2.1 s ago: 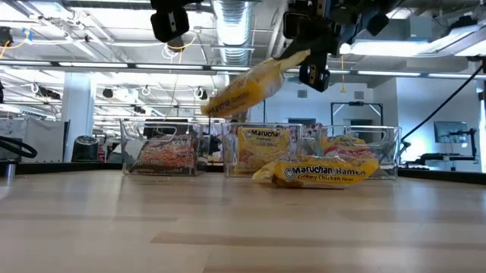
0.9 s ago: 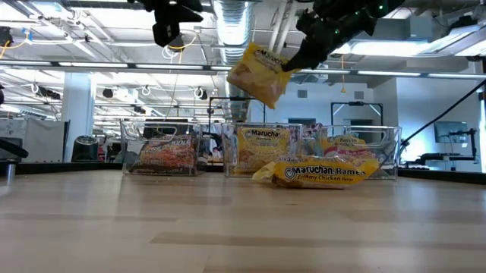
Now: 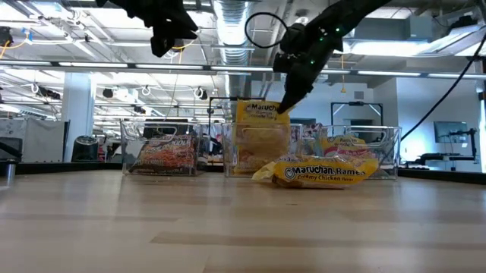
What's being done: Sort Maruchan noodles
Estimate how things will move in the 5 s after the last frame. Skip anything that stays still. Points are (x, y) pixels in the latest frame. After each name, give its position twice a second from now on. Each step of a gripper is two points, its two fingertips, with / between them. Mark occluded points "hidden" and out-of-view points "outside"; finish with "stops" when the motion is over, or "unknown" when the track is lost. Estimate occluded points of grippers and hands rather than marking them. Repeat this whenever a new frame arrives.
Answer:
yellow Maruchan ramen packet: (263, 133) (262, 141) (262, 149) stops
robot's left gripper: (197, 35)/(197, 29) (195, 37)/(195, 32) (193, 39)/(193, 34) (193, 38)/(193, 33) (193, 38)/(193, 33) (193, 38)/(193, 32) (191, 41)/(191, 36) (190, 43)/(190, 37) (189, 33)/(189, 26) (185, 16)/(184, 8) (180, 4)/outside
robot's right gripper: (277, 111)/(277, 111) (275, 131)/(275, 132) (275, 133)/(276, 133) (278, 125)/(280, 127) (301, 97)/(303, 103) (342, 73)/(342, 85) (426, 66)/(422, 81) outside outside outside outside

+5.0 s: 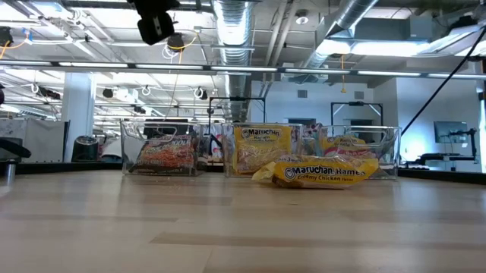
colorful beef noodle soup packet: hidden hidden hidden hidden hidden hidden (472, 98) (424, 98) (376, 101) (360, 105) (348, 111)
robot's left gripper: (180, 4)/outside outside (178, 2)/outside (178, 2)/outside (177, 3)/outside (172, 8)/outside (172, 8)/outside (176, 13)/(175, 4) (180, 20)/(179, 12) (191, 25)/(190, 18) (194, 37)/(194, 32)
robot's right gripper: outside outside outside outside outside outside outside (410, 83)/(410, 83) (371, 90)/(371, 90) (344, 94)/(344, 94) (342, 99)/(342, 99)

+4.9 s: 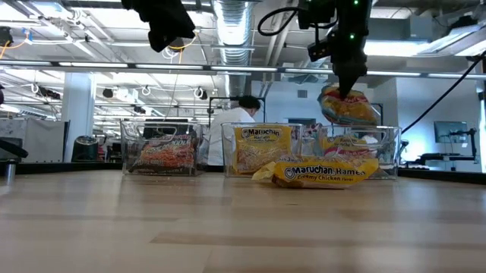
colorful beef noodle soup packet: (347, 108) (352, 124) (357, 138) (358, 141) (361, 148) stops
robot's left gripper: (194, 34)/(194, 29) (193, 42)/(194, 37) (193, 42)/(193, 37) stops
robot's right gripper: (342, 97)/(342, 97) (346, 111)/(346, 111) (352, 126)/(352, 126) (353, 130)/(352, 130) (361, 127)/(362, 126) (349, 114)/(352, 114) (346, 131)/(348, 132) (349, 137)/(351, 138) (361, 125)/(364, 125) (369, 125)/(372, 125) (392, 133)/(394, 131)

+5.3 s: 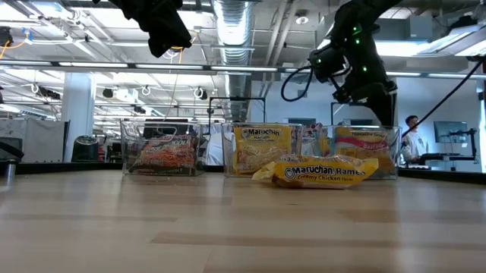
robot's left gripper: (191, 44)/(191, 40) (191, 44)/(191, 40) (191, 44)/(191, 39) (191, 44)/(191, 40) (185, 25)/(184, 19) outside outside outside outside outside outside
robot's right gripper: (393, 129)/(394, 128) (349, 128)/(353, 128) (337, 128)/(340, 129) (325, 112)/(329, 113) (343, 95)/(345, 98) (348, 89)/(350, 91) (350, 81)/(351, 84) (347, 80)/(348, 83) (349, 76)/(349, 79) (352, 71)/(351, 75) (352, 71)/(351, 75)

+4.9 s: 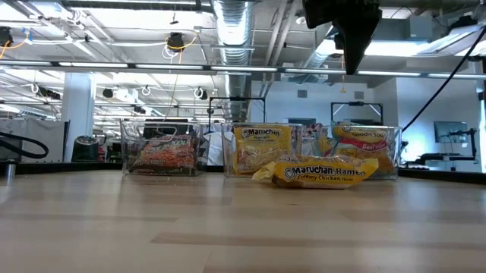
black Fire Noodle packet: hidden hidden hidden hidden (6, 167) (32, 159) (59, 152) (88, 153) (92, 156) (96, 159) (103, 160)
robot's left gripper: outside outside outside outside outside (23, 147)/(23, 147) (83, 118)/(83, 118) (107, 121)/(107, 121) (128, 126)/(127, 124) (116, 149)/(113, 147) (117, 149)/(117, 149)

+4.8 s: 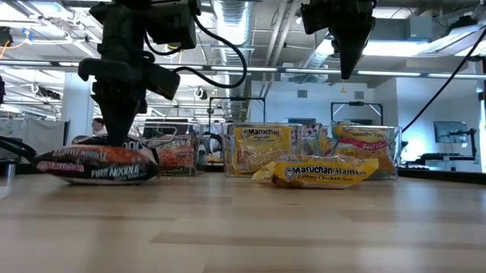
black Fire Noodle packet: (99, 161) (112, 158) (125, 155) (129, 158) stops
robot's left gripper: (118, 149)/(118, 148) (121, 134)/(121, 134) (139, 126)/(139, 126) (139, 127)/(139, 127) (129, 126)/(126, 123) (107, 106)/(106, 102) (103, 74)/(103, 69) (70, 84)/(70, 76) (89, 125)/(93, 118) (96, 144)/(102, 139) (107, 152)/(114, 144)
robot's right gripper: (347, 76)/(346, 80) (346, 76)/(347, 80) (345, 77)/(347, 80) (344, 77)/(347, 80) (344, 77)/(347, 80) (337, 76)/(341, 79) (336, 76)/(339, 79) (331, 75)/(334, 78) (329, 74)/(333, 78) (326, 74)/(330, 77) (324, 73)/(328, 77)

